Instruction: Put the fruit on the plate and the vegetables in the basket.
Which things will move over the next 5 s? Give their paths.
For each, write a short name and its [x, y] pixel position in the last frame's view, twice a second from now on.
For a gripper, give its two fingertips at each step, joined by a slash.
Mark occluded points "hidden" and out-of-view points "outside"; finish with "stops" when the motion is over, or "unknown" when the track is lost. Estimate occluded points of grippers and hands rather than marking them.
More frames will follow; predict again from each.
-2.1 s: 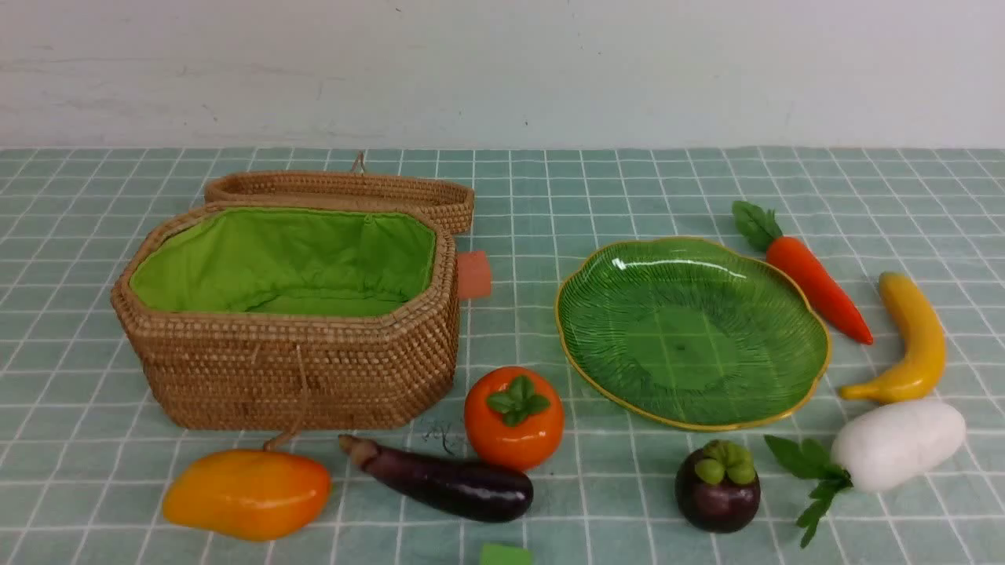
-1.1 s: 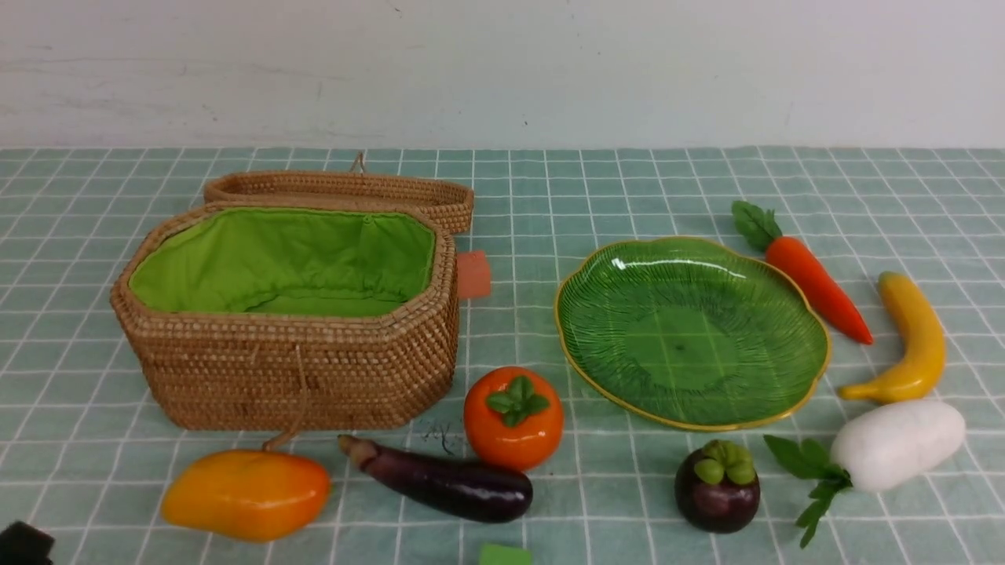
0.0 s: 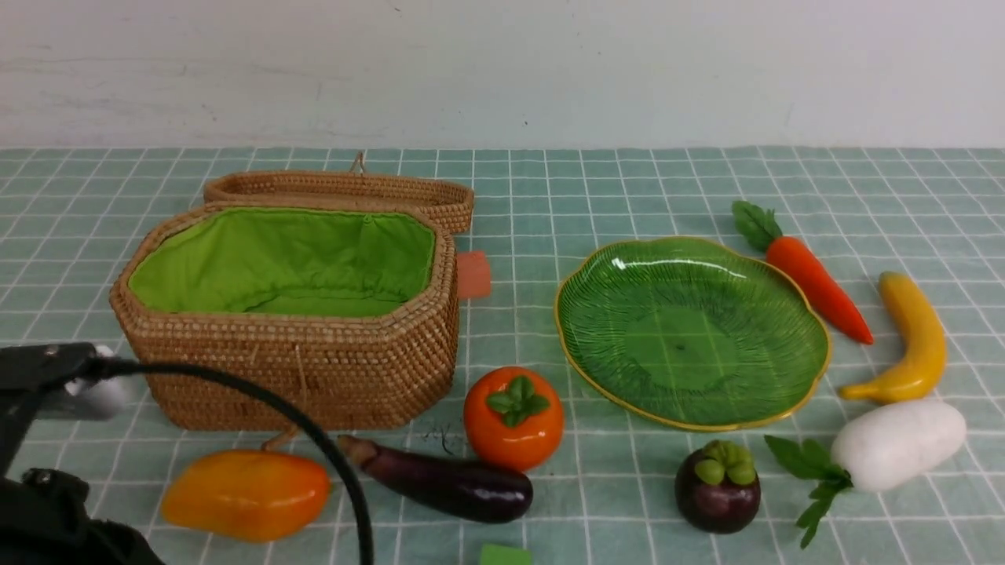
orange mango: [247, 494] [247, 494] [247, 495] [249, 496] [239, 515] [222, 546] [227, 535] [567, 339] [691, 326] [716, 361] [713, 365]
robot's left gripper: outside outside [215, 516]/[220, 548] [270, 464]/[271, 549] [272, 485]/[266, 551] [260, 514]/outside [259, 522]/outside [575, 295]/[619, 360] [699, 292]/[742, 336] [680, 297]/[726, 348] [477, 410]/[477, 410]

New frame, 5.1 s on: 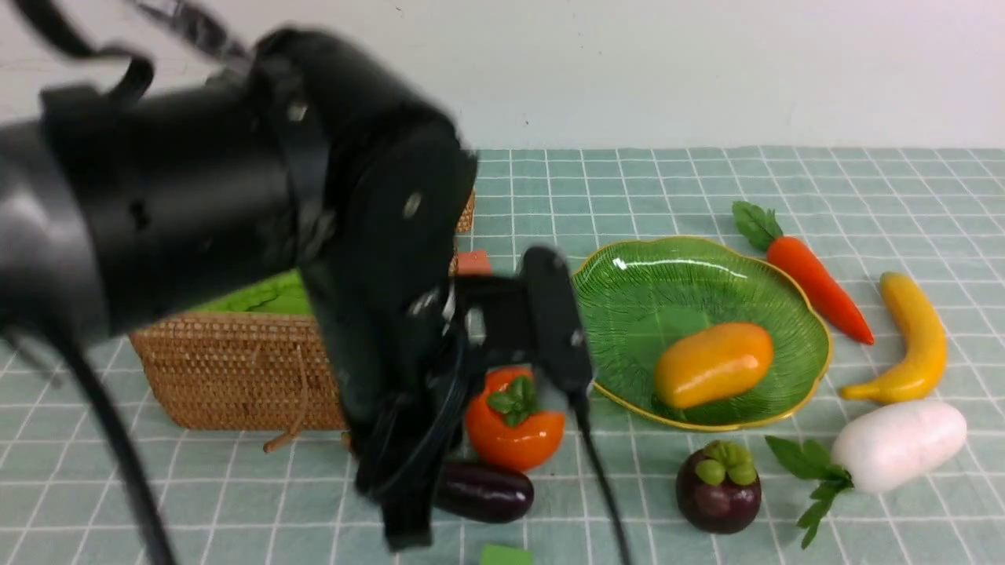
orange mango: [713, 366] [697, 345] [700, 349] [711, 362] [716, 367] stops
purple eggplant: [441, 480] [441, 480] [438, 485] [424, 484] [414, 470] [325, 325] [286, 248] hidden hidden hidden hidden
orange persimmon: [513, 417] [513, 417] [513, 413] [514, 413] [515, 413] [515, 413] [515, 413] [515, 413] [515, 413] [515, 413] [510, 393]
robot's left gripper: [421, 458]/[421, 464] [451, 457]/[449, 533] [467, 465]/[461, 530] [445, 475]/[445, 530] [440, 453]/[447, 512] [354, 242]/[373, 307] [299, 217]/[313, 273] [301, 218]/[338, 297] [519, 443]/[520, 444] [540, 372]/[583, 441] [511, 375]/[541, 438]

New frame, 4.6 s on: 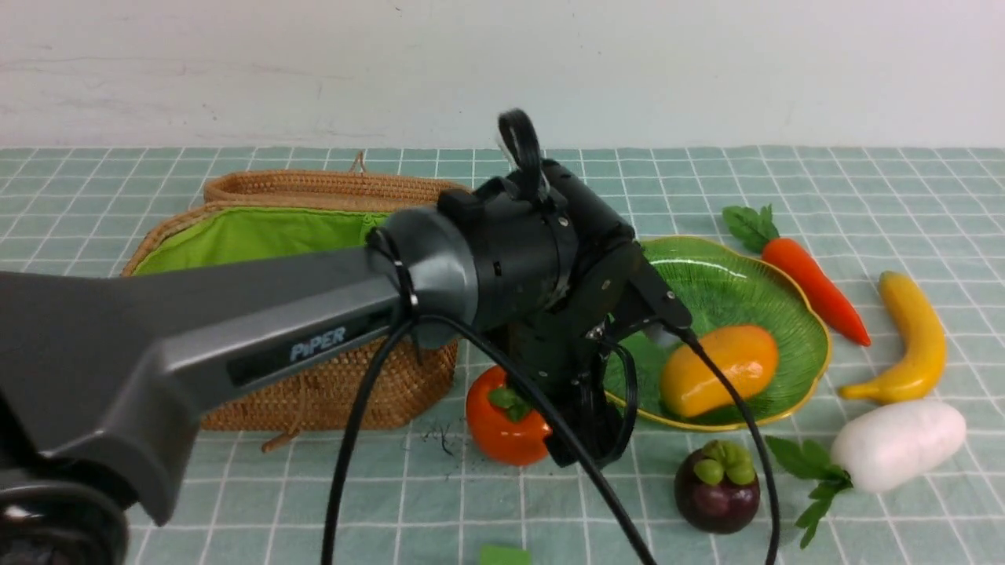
orange persimmon: [515, 413] [509, 388] [568, 381] [600, 364] [631, 346] [648, 335] [646, 337] [642, 342] stops
dark purple mangosteen: [718, 488] [718, 488] [718, 488] [718, 488] [718, 488] [718, 488] [718, 488] [723, 443] [732, 368] [741, 293] [715, 278]
robot's left gripper: [528, 375]/[573, 447] [511, 374]/[540, 433] [562, 360]/[599, 416] [641, 273]/[683, 315] [622, 259]/[681, 315] [551, 167]/[551, 167] [194, 563]/[194, 563] outside outside outside outside
robot's right gripper: outside outside outside outside outside outside [791, 486]/[816, 479] [689, 488]/[780, 476] [671, 497]/[743, 485] [688, 342]/[766, 337] [694, 289]/[766, 291]

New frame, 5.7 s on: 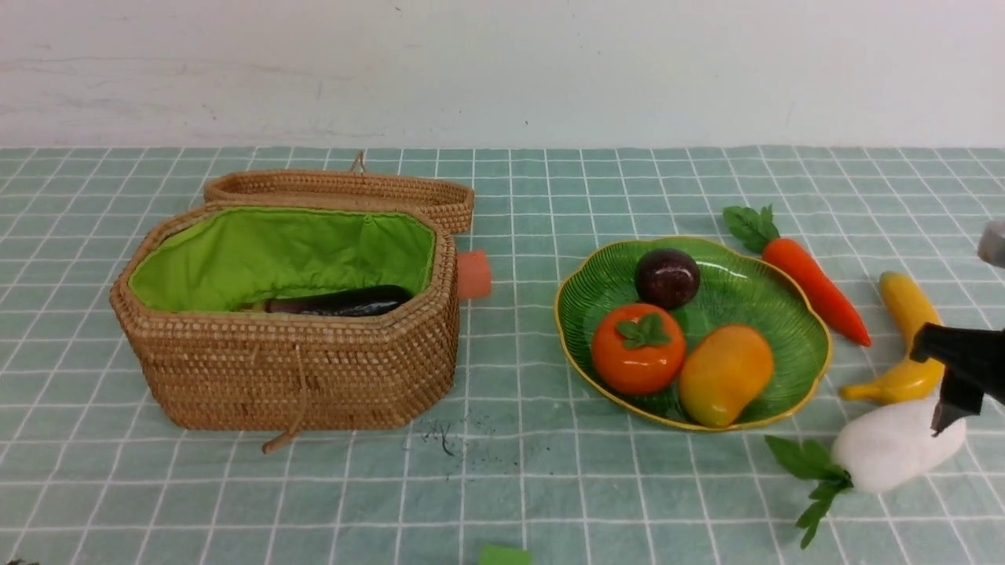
white radish with leaves: [882, 450] [899, 465] [710, 269] [526, 148] [427, 219] [328, 290] [289, 319] stops
yellow banana: [912, 344] [912, 341] [911, 341] [911, 341] [911, 341] [911, 341] [911, 341] [911, 341] [934, 356] [822, 307] [774, 293]
robot's left gripper: outside outside outside [25, 449]/[28, 451] outside/[1, 427] [55, 477]/[55, 477] [91, 529]/[92, 529] stops
robot's right gripper: [936, 417]/outside [851, 442]/[930, 481] [831, 331]/[906, 346] [322, 161]/[369, 124] [271, 238]/[323, 182] [636, 2]/outside [902, 280]/[963, 291] [890, 346]/[950, 363] [921, 369]/[961, 374] [785, 283]/[814, 274] [764, 309]/[801, 304]

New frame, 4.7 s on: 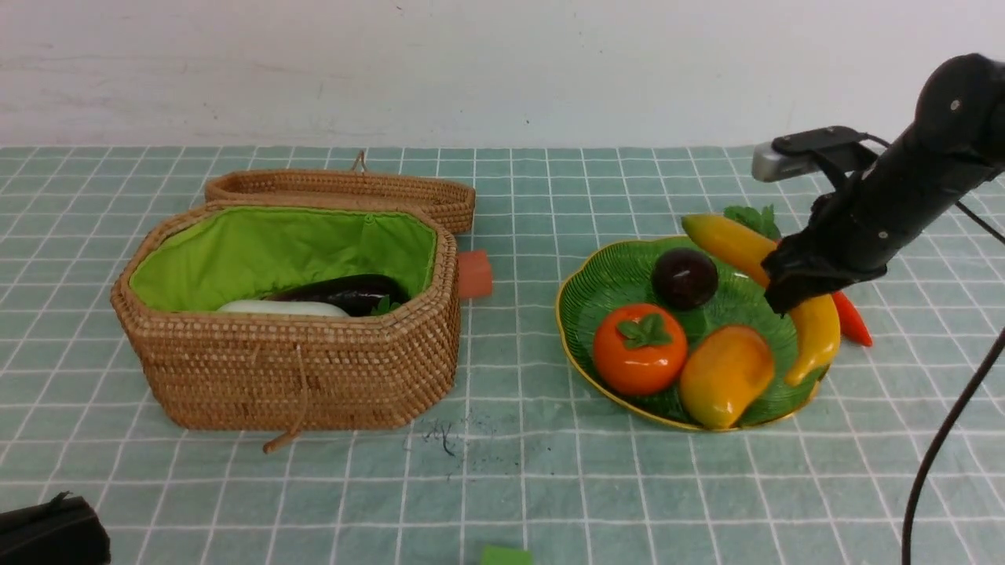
yellow banana: [777, 287] [771, 296] [766, 306] stops
orange carrot with leaves: [801, 276] [801, 276] [801, 276] [805, 275] [812, 272] [763, 197] [514, 112] [272, 181] [294, 262] [306, 311] [306, 311]
robot's left gripper: [91, 528]/[92, 529] [91, 528]/[92, 530] [80, 493]/[82, 495] [75, 481]/[77, 483] [74, 480]/[76, 483] [65, 466]/[67, 469] outside outside outside outside outside
robot's right gripper: [773, 303]/[802, 294] [762, 316]/[811, 308] [820, 240]/[868, 235] [809, 283]/[852, 279] [805, 298]/[845, 295] [817, 283]/[844, 282] [414, 118]/[435, 102] [275, 251]/[322, 209] [537, 192]/[564, 179] [910, 482]/[911, 481] outside

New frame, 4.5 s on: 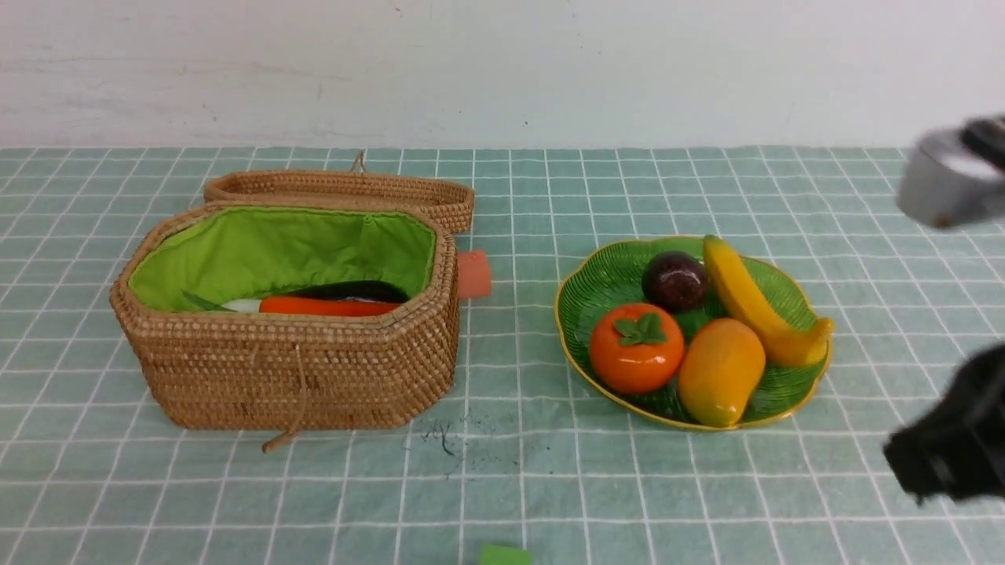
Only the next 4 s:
robot's right gripper: [891, 455]/[891, 455] outside outside outside stops

